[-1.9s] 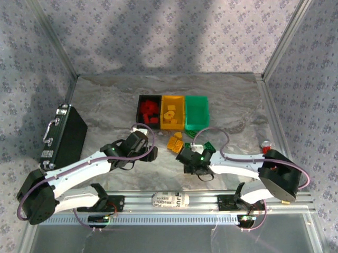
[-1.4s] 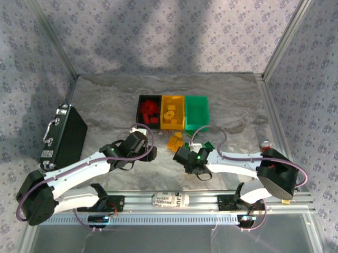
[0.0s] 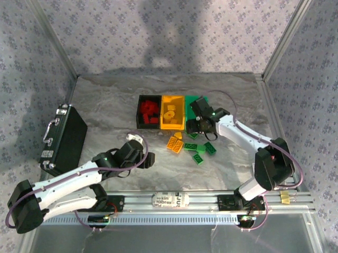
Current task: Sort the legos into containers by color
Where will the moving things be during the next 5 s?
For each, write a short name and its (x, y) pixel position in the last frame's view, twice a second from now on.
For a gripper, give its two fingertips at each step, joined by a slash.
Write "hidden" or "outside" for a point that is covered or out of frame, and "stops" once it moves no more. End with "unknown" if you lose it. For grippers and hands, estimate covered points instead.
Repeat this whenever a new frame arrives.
long dark green lego: (191, 134) hidden hidden hidden hidden hidden hidden (194, 115) stops
robot's right gripper: (191, 129)/(205, 128) (188, 137)/(200, 134) (186, 136)/(198, 134) (188, 137)/(197, 135) (189, 140)/(194, 138) (193, 126)/(198, 125) (190, 117)/(202, 115) (201, 135)/(214, 134) (209, 152)/(223, 152) (207, 151)/(221, 151) (207, 149)/(217, 149)

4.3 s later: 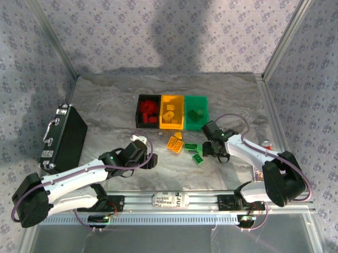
robot's right gripper: (208, 152)/(222, 152) (207, 150)/(219, 150) (209, 149)/(214, 149) (207, 135)/(213, 135) (193, 112)/(207, 111) (187, 135)/(197, 128) (184, 149)/(192, 139) (185, 150)/(191, 141) (187, 149)/(190, 145) (193, 131)/(197, 128) (188, 110)/(198, 105)

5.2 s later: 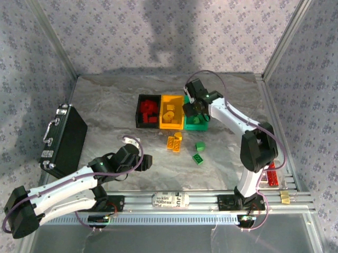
light green square lego: (200, 147) (200, 147) (200, 147) hidden hidden hidden hidden (199, 119) stops
robot's left gripper: (136, 156)/(150, 158) (136, 157)/(150, 159) (137, 157)/(151, 159) (137, 157)/(151, 159) (137, 157)/(151, 159) (137, 156)/(151, 158) (137, 158)/(151, 160) (155, 145)/(171, 148) (163, 144)/(178, 148) (167, 151)/(181, 155) (171, 153)/(184, 156)
robot's right gripper: (189, 111)/(201, 106) (199, 127)/(212, 125) (196, 141)/(209, 140) (195, 147)/(206, 145) (195, 147)/(202, 146) (192, 111)/(201, 111) (194, 124)/(208, 122) (202, 141)/(215, 141) (204, 141)/(218, 142) stops

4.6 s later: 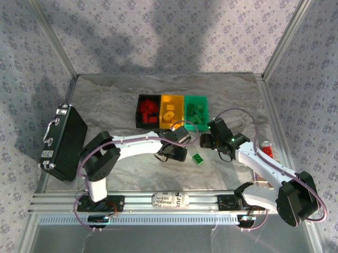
robot's left gripper: (167, 153)/(181, 157) (172, 152)/(185, 155) (176, 149)/(184, 151) (174, 151)/(180, 153) (166, 137)/(172, 139) (169, 117)/(175, 118) (161, 116)/(177, 120) (152, 133)/(167, 136) (142, 148)/(157, 150) (140, 151)/(155, 152) (139, 152)/(153, 153)
robot's right gripper: (204, 140)/(217, 141) (205, 142)/(218, 143) (205, 142)/(218, 143) (205, 141)/(219, 142) (207, 142)/(220, 144) (208, 145)/(221, 146) (206, 147)/(220, 148) (198, 157)/(213, 156) (192, 160)/(205, 157) (191, 158)/(198, 157) (190, 151)/(194, 150)

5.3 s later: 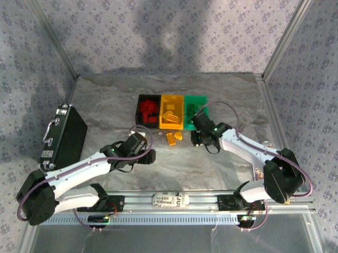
robot's left gripper: (138, 154)/(152, 155) (139, 160)/(153, 161) (141, 163)/(154, 164) (142, 162)/(157, 163) (154, 149)/(170, 149) (164, 141)/(177, 141) (166, 140)/(173, 141) (163, 141)/(169, 141) (168, 119)/(174, 119) (170, 100)/(175, 100) (164, 105)/(179, 108)
robot's right gripper: (195, 139)/(199, 139) (200, 109)/(204, 109) (194, 105)/(202, 105) (198, 111)/(211, 111) (210, 130)/(224, 131) (221, 137)/(236, 139) (225, 135)/(241, 138) (227, 135)/(243, 138) (229, 136)/(245, 140) (228, 136)/(244, 140) (218, 140)/(234, 141)

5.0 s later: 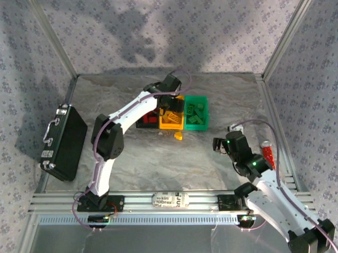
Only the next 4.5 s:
small rounded yellow lego: (178, 136) (178, 136) hidden hidden hidden hidden hidden hidden (176, 113) (176, 113)
robot's left gripper: (164, 106)/(179, 108) (148, 129)/(165, 131) (135, 153)/(151, 155) (132, 158)/(148, 158) (132, 160)/(148, 160) (131, 163)/(146, 163) (131, 164)/(146, 163) (130, 163)/(145, 163) (128, 153)/(145, 154) (117, 134)/(137, 135)
robot's right gripper: (217, 140)/(233, 141) (188, 138)/(203, 134) (173, 135)/(186, 132) (174, 136)/(184, 133) (175, 136)/(182, 134) (171, 130)/(177, 128) (168, 110)/(175, 109) (169, 102)/(182, 100) (173, 100)/(193, 96) (199, 106)/(221, 105)

